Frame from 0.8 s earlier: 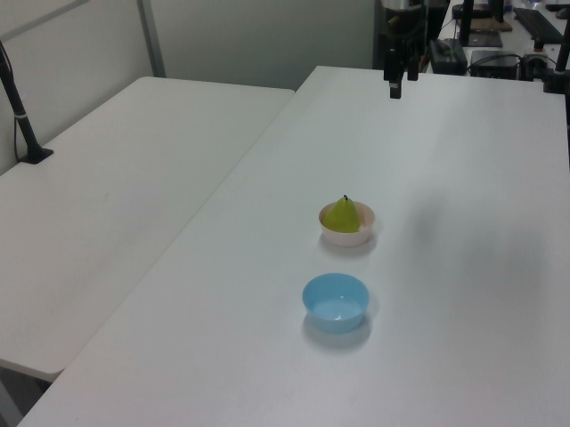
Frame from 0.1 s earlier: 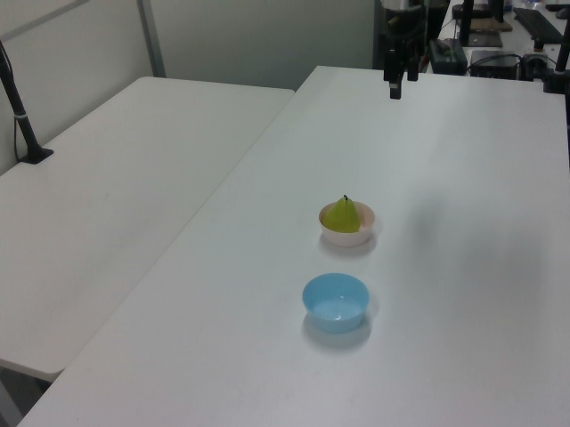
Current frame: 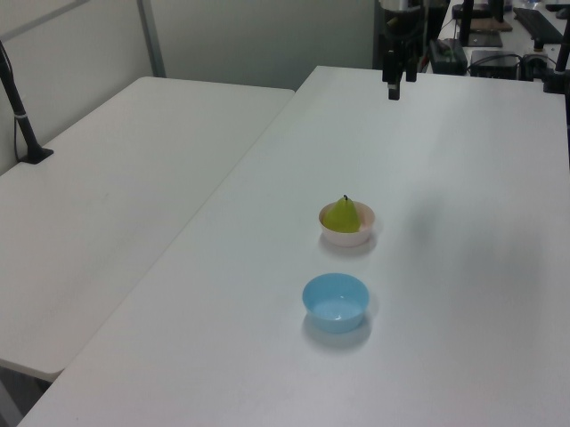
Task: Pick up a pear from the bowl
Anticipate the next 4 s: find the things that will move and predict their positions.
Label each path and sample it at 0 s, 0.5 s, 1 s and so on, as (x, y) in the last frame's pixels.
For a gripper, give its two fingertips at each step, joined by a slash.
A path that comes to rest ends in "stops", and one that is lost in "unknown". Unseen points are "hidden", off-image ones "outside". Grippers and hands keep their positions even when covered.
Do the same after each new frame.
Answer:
green pear: (342, 218) (342, 218) (342, 218) (342, 218) (343, 219) (341, 203) (342, 146) (366, 128) (373, 152)
gripper: (410, 83)/(394, 100) (371, 125)/(360, 145) (346, 178)/(337, 201) (344, 197)/(337, 222) (345, 210)/(342, 235) (339, 203)/(336, 223) (345, 141)/(338, 158) (373, 118)/(366, 133) (378, 155)/(373, 170)

